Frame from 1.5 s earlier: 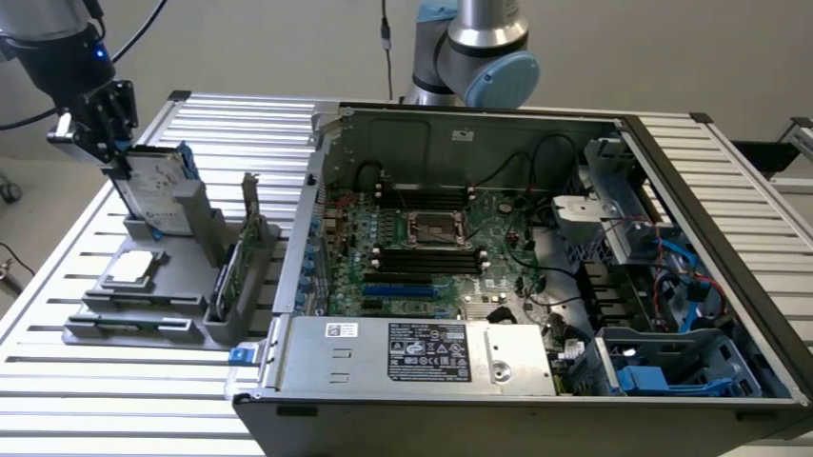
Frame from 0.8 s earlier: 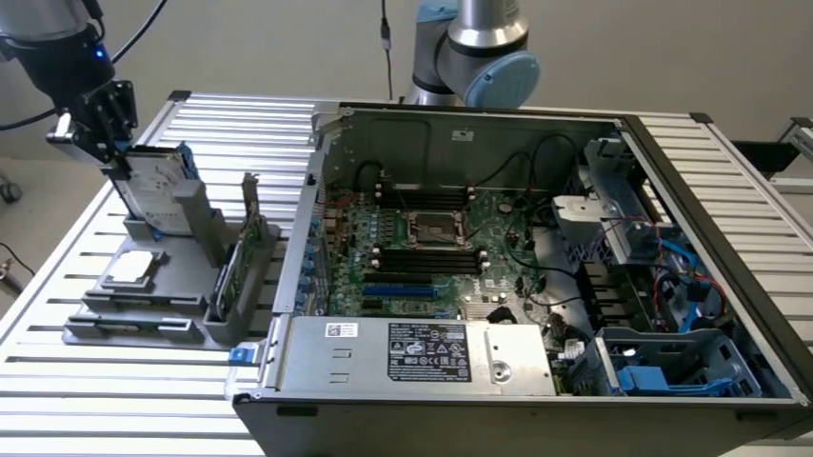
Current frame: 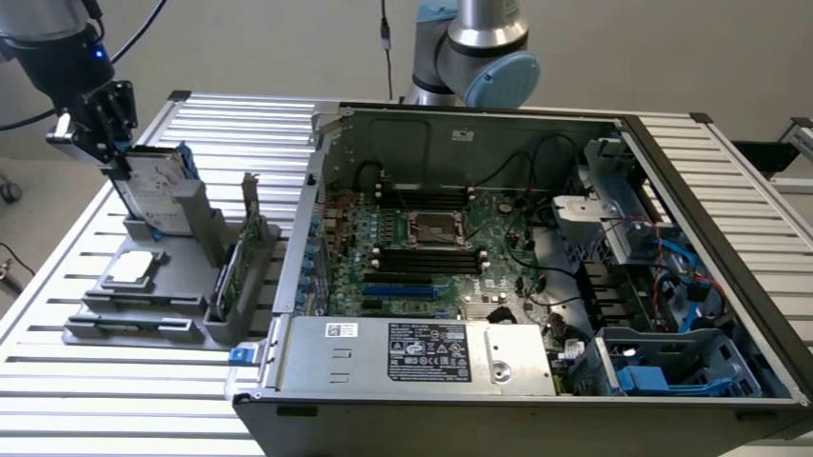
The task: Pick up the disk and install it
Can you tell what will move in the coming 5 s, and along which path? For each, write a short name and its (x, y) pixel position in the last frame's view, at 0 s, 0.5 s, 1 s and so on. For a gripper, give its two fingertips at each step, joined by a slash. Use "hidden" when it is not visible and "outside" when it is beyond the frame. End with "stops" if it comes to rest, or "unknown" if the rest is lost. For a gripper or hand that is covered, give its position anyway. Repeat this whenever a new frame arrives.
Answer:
hard disk in blue caddy: (160, 192) (160, 191) (159, 190) (159, 190) (159, 189) (158, 187) (156, 185) (154, 180) (152, 176) (150, 170) (147, 162)
gripper: (134, 170)/(126, 182) (134, 170)/(126, 182) (134, 170)/(126, 182) (133, 169)/(125, 181) (132, 168)/(124, 179) (131, 165)/(123, 177) (129, 163)/(121, 174) (127, 159)/(120, 171) (125, 155)/(117, 166) (121, 148)/(113, 159) (117, 140)/(108, 151)

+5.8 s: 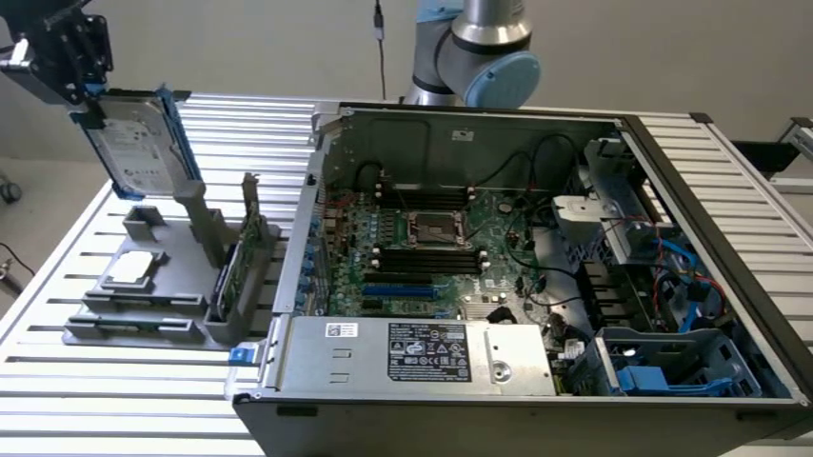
hard disk in blue caddy: (142, 145) (149, 130) (157, 114) (168, 97) (180, 79) (195, 65) (212, 56) (232, 54) (253, 52) (274, 50) (295, 50)
gripper: (110, 120)/(101, 131) (114, 104)/(104, 115) (124, 87)/(114, 97) (135, 69)/(125, 79) (146, 50)/(137, 60) (160, 35)/(151, 45) (178, 25)/(169, 34) (198, 19)/(190, 28) (219, 17)/(211, 27) (241, 17)/(234, 27) (264, 19)/(258, 29)

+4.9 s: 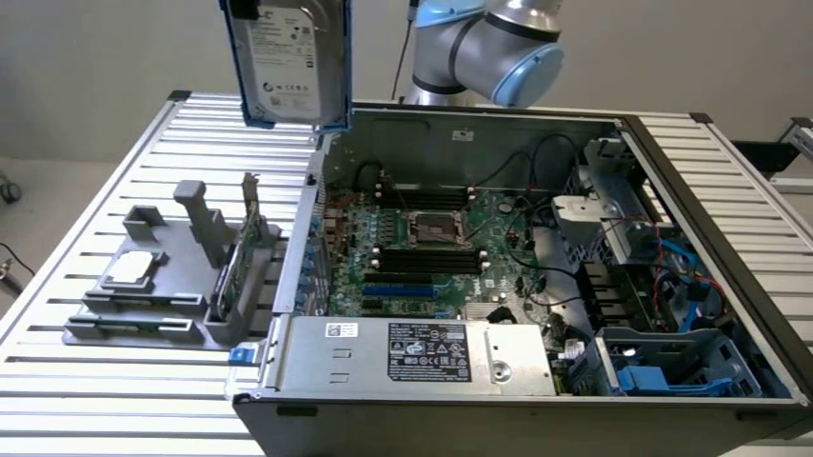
hard disk in blue caddy: (291, 48) (311, 56) (330, 64) (350, 71) (370, 79) (390, 89) (410, 99) (431, 108) (451, 118) (476, 128) (501, 137)
gripper: (259, 18)/(253, 28) (282, 23)/(278, 33) (304, 28)/(300, 39) (319, 36)/(316, 48) (338, 47)/(335, 59) (356, 58)/(355, 70) (376, 69)/(375, 82) (396, 80)/(396, 94) (418, 90)/(419, 104) (441, 100)/(443, 115) (465, 109)/(469, 125)

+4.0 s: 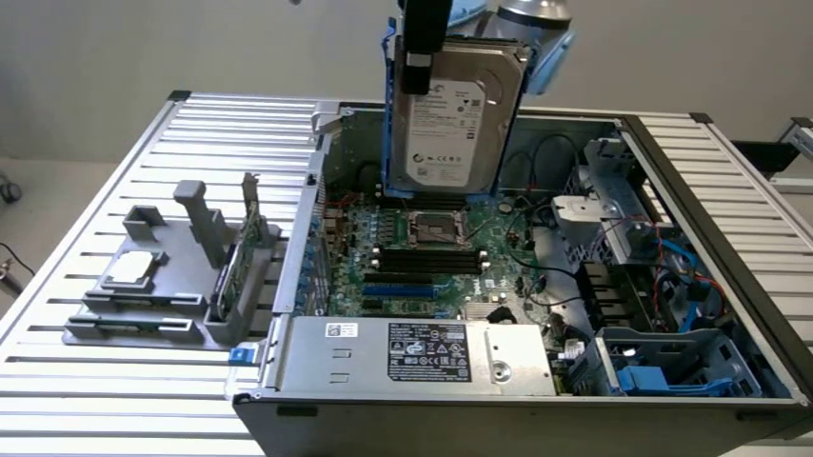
hard disk in blue caddy: (451, 118) (476, 128) (501, 137) (525, 147) (550, 157) (571, 169) (591, 183) (612, 197) (633, 213) (653, 227) (672, 240)
gripper: (418, 90)/(419, 104) (441, 100)/(443, 115) (465, 109)/(469, 125) (491, 118)/(495, 134) (512, 128)/(518, 145) (531, 140)/(538, 159) (548, 154)/(556, 174) (566, 170)/(575, 191) (585, 186)/(596, 209) (608, 202)/(621, 227) (637, 216)/(652, 242)

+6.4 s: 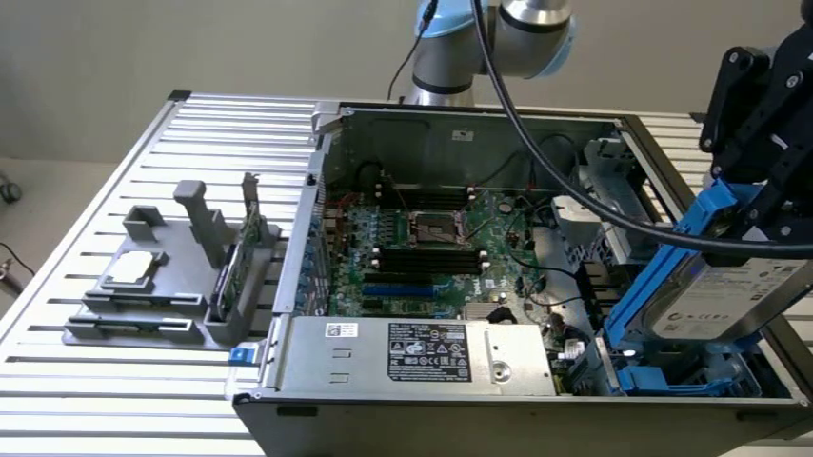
hard disk in blue caddy: (725, 277) (730, 281) (734, 285) (732, 286) (730, 288) (729, 290) (730, 292) (730, 294) stops
gripper: (698, 244)/(716, 272) (704, 250)/(722, 278) (703, 250)/(721, 278) (700, 254)/(718, 281) (698, 255)/(715, 283) (695, 257)/(712, 285) (697, 258)/(714, 286) (699, 262)/(716, 291) stops

